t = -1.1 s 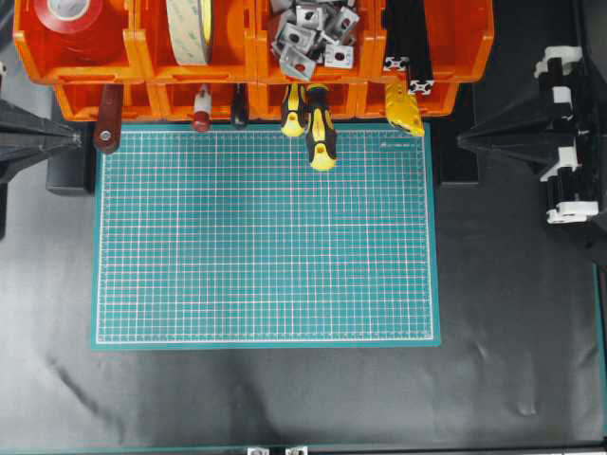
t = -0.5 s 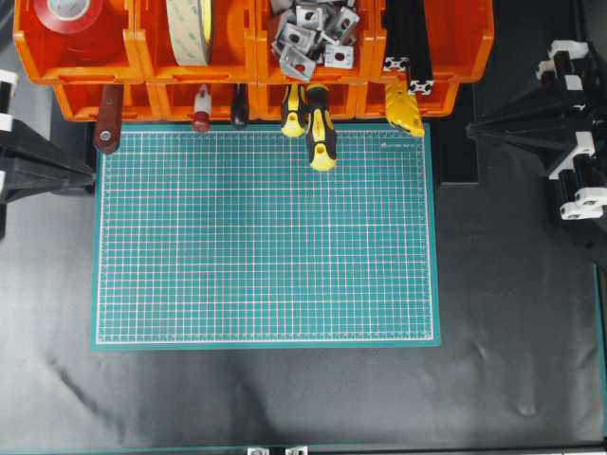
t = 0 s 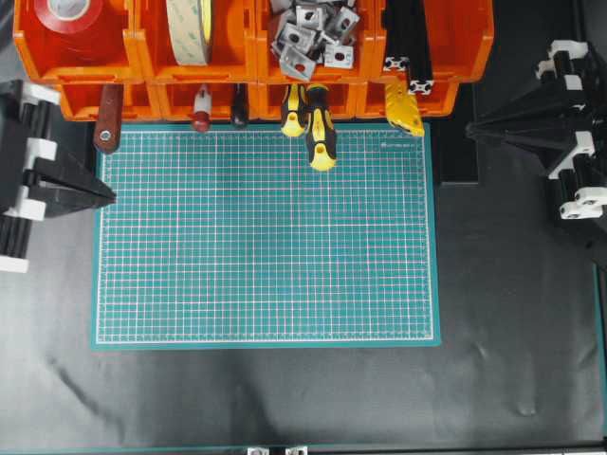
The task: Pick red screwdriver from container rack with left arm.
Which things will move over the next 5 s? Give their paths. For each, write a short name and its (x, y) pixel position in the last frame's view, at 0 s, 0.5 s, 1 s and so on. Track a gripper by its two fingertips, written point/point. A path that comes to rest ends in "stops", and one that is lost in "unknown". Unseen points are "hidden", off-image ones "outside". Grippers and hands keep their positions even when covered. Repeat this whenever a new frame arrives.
robot's left gripper: (115, 190)/(113, 197) (165, 153)/(165, 160) (209, 163)/(208, 169) (220, 141)/(220, 147) (201, 141)/(202, 150) (204, 111)/(207, 177) (202, 91)/(206, 156) (204, 92)/(206, 156) (200, 98)/(202, 144) (198, 97)/(201, 139) (198, 99)/(201, 128)
robot's right gripper: (474, 135)/(473, 124) (468, 137)/(467, 127) (465, 146)/(464, 135) (464, 157)/(462, 146) (467, 156)/(466, 146) (468, 157)/(466, 146) (473, 167)/(471, 157) (474, 176)/(473, 165) stops

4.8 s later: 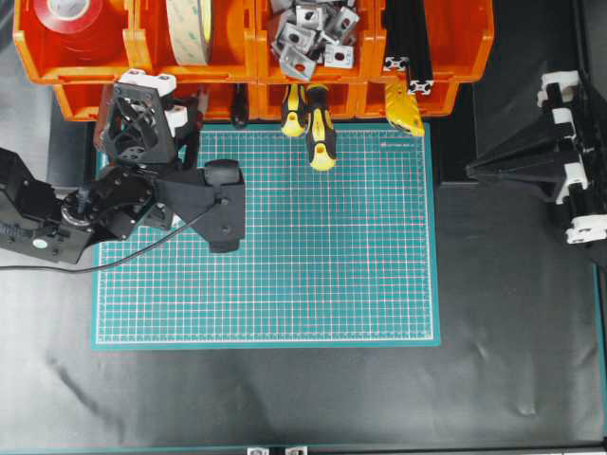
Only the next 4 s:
red screwdriver: (204, 83) (204, 95) (194, 114) (166, 235) (210, 231) (255, 226) (292, 221) (282, 227) (281, 227)
robot's left gripper: (198, 99)/(201, 128) (203, 112)/(203, 139) (176, 141)/(179, 165) (125, 255)/(127, 280) (201, 255)/(201, 279) (274, 235)/(270, 254) (283, 234)/(278, 253) (287, 223)/(270, 280) (256, 198)/(260, 271)
robot's right gripper: (475, 177)/(473, 166) (475, 177)/(473, 166) (478, 175)/(477, 164) (488, 171)/(486, 161) (494, 166)/(492, 156) stops

